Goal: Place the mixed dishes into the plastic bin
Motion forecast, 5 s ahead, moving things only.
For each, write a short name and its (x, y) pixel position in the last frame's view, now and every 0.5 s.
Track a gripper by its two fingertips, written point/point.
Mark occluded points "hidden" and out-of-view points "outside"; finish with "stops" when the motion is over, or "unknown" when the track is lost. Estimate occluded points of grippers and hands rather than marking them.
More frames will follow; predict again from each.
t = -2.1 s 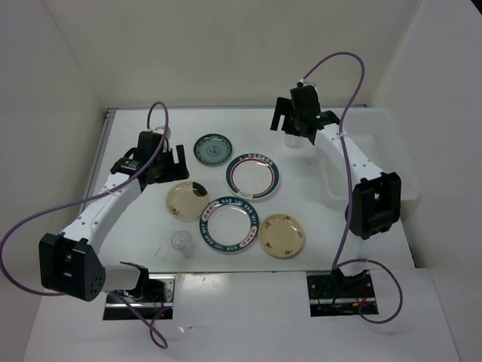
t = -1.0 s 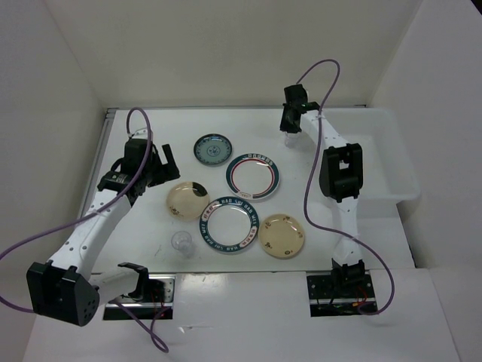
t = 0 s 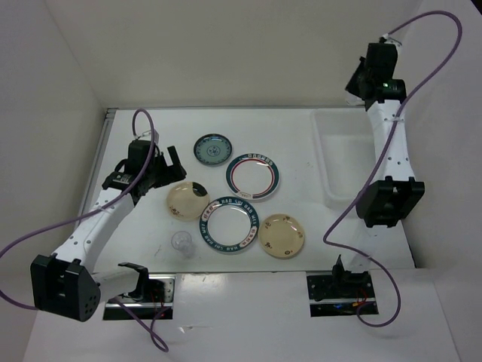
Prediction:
clear plastic cup: (353, 97) (345, 150) (340, 147) (336, 144) stops
clear plastic cup: (183, 244) (183, 244) (183, 244) (183, 244) (183, 244) (183, 244) (183, 244) (183, 244) (184, 244) (205, 195) (249, 124)
robot's left gripper: (161, 179)/(185, 172) (163, 182)/(186, 175) (162, 183)/(186, 176) (162, 183)/(185, 176) (163, 187)/(185, 178) (163, 206)/(185, 196) (122, 180)/(144, 162) (107, 186)/(129, 167) (107, 189)/(130, 171) (106, 192)/(130, 174) (143, 193)/(164, 179)
robot's right gripper: (353, 88)/(353, 88) (346, 139)/(346, 139) (334, 137)/(334, 137) (321, 117)/(330, 122) (310, 99)/(331, 106) (241, 155)/(260, 153) (216, 230)/(229, 222) (197, 229)/(208, 223) (186, 236)/(195, 230) (192, 233)/(192, 233) (228, 139)/(228, 139)

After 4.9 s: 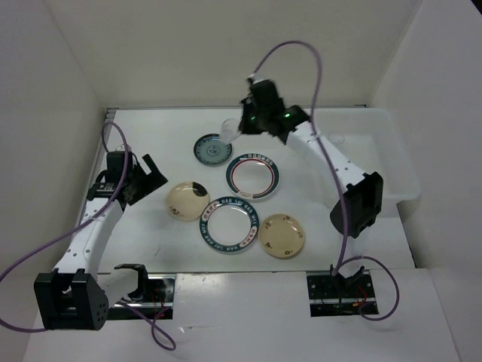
clear plastic cup: (231, 130) (312, 112) (337, 122) (342, 133) (339, 138) hidden (339, 137) stops
robot's left gripper: (145, 193)/(166, 180) (165, 193)/(185, 182) (165, 193)/(186, 182) (165, 193)/(186, 183) (165, 194)/(186, 184) (166, 186)/(186, 175) (164, 162)/(181, 149) (176, 157)/(184, 151) (182, 151)/(183, 151) (187, 149)/(187, 149) (188, 149)/(188, 149)
robot's right gripper: (239, 130)/(239, 130) (321, 109)/(321, 109) (361, 125)/(361, 125) (352, 134)/(352, 134) (340, 129)/(353, 136) (268, 110)/(284, 112) (244, 136)/(256, 137) (231, 131)/(241, 132) (228, 144)/(238, 145) (223, 151)/(230, 152) (222, 147)/(222, 147)

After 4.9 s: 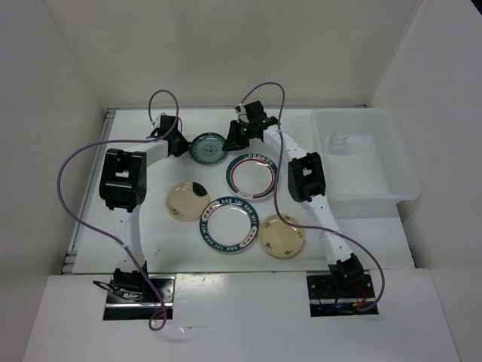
small teal patterned plate: (209, 149) (212, 141) (255, 93) (348, 123) (368, 164) (362, 161) (355, 166) (350, 172) stops
robot's left gripper: (189, 149)/(189, 149) (179, 151)/(194, 138) (171, 145)/(190, 133) (153, 139)/(175, 128) (156, 164)/(179, 155) (157, 167)/(179, 158) (158, 169)/(180, 160) (159, 170)/(181, 161) (161, 171)/(183, 162) (186, 166)/(188, 165) (211, 172)/(211, 172)
robot's right gripper: (222, 150)/(224, 151) (226, 143)/(226, 143) (269, 93)/(269, 93) (376, 137)/(376, 137) (388, 166)/(388, 166) (379, 165)/(379, 165) (372, 171)/(372, 171) (367, 176)/(373, 180) (339, 135)/(352, 143) (283, 164)/(296, 169) (270, 178)/(283, 182)

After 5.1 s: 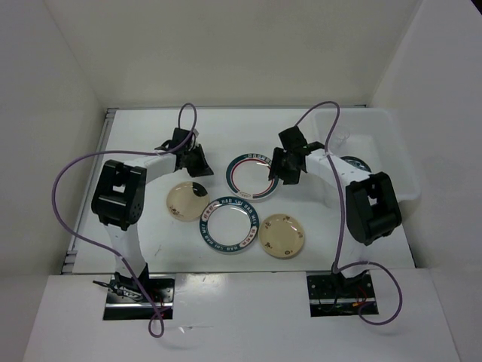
white plate with green and red rings: (252, 176) (252, 176) (250, 173) (247, 169) (246, 167) (246, 161) (246, 155) (278, 138) (336, 116) (365, 163) (354, 168)
robot's left gripper: (212, 173)/(212, 173) (217, 177)/(217, 177) (226, 171)/(226, 171) (223, 169)/(223, 169) (222, 167)/(222, 167) (222, 166)/(222, 166) (222, 166)/(222, 166) (204, 163)/(225, 157) (154, 136)/(177, 127) (155, 159)/(177, 151) (159, 161)/(181, 154)
robot's right gripper: (270, 179)/(283, 183) (269, 184)/(281, 188) (266, 177)/(276, 181) (267, 173)/(271, 174) (266, 172)/(269, 173) (268, 162)/(269, 162) (265, 153)/(265, 153) (279, 143)/(279, 143) (370, 123)/(370, 123) (388, 174)/(388, 174) (374, 174)/(374, 174)

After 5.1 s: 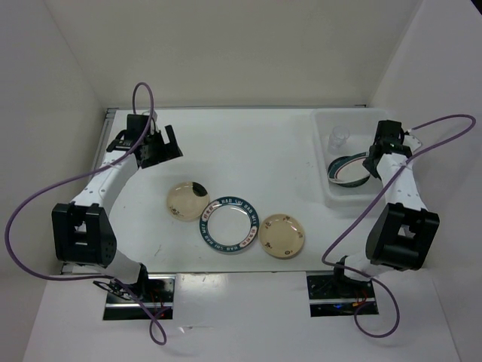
white plate with lettered green rim: (229, 224) (229, 224) (229, 224) (229, 224) (229, 224) (229, 224) (225, 227) (222, 220) (247, 181) (316, 130) (363, 146)
robot's left gripper: (159, 161)/(181, 154) (159, 162)/(181, 154) (159, 162)/(182, 154) (156, 167)/(177, 159) (155, 172)/(177, 163) (155, 174)/(177, 165) (155, 175)/(177, 166) stops
robot's right gripper: (374, 173)/(374, 173) (371, 182)/(375, 186) (375, 162)/(388, 176) (286, 164)/(301, 168) (256, 195)/(270, 195) (246, 202)/(256, 202) (241, 212)/(245, 212) (242, 207)/(242, 207) (255, 181)/(255, 181) (371, 128)/(371, 128) (386, 160)/(386, 160)

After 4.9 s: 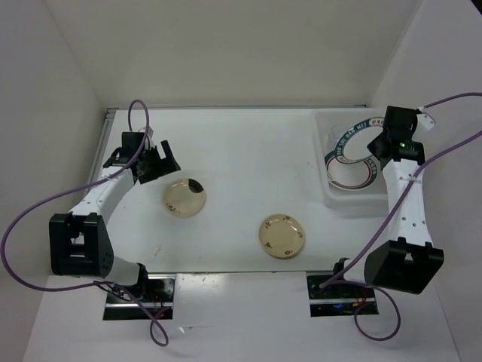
white plate with lettered green rim: (364, 140) (361, 159) (354, 167) stops
tan plate with small flower motifs: (282, 236) (282, 236) (282, 236) (282, 236) (282, 236) (282, 236) (282, 236) (284, 237) (273, 215) (255, 180) (257, 180)
robot's left gripper: (158, 176)/(179, 168) (160, 177)/(181, 169) (160, 177)/(181, 169) (160, 177)/(180, 169) (159, 177)/(180, 169) (212, 188)/(233, 189) (247, 225)/(256, 225) (264, 233)/(266, 233) (249, 202)/(249, 202) (237, 183)/(237, 183) (238, 182)/(238, 182)
robot's right gripper: (381, 151)/(381, 151) (380, 176)/(380, 176) (371, 178)/(373, 180) (367, 178)/(378, 189) (303, 156)/(322, 161) (279, 190)/(298, 192) (287, 174)/(305, 179) (294, 178)/(313, 184) (292, 181)/(316, 188) (276, 174)/(288, 178) (275, 178)/(276, 178)

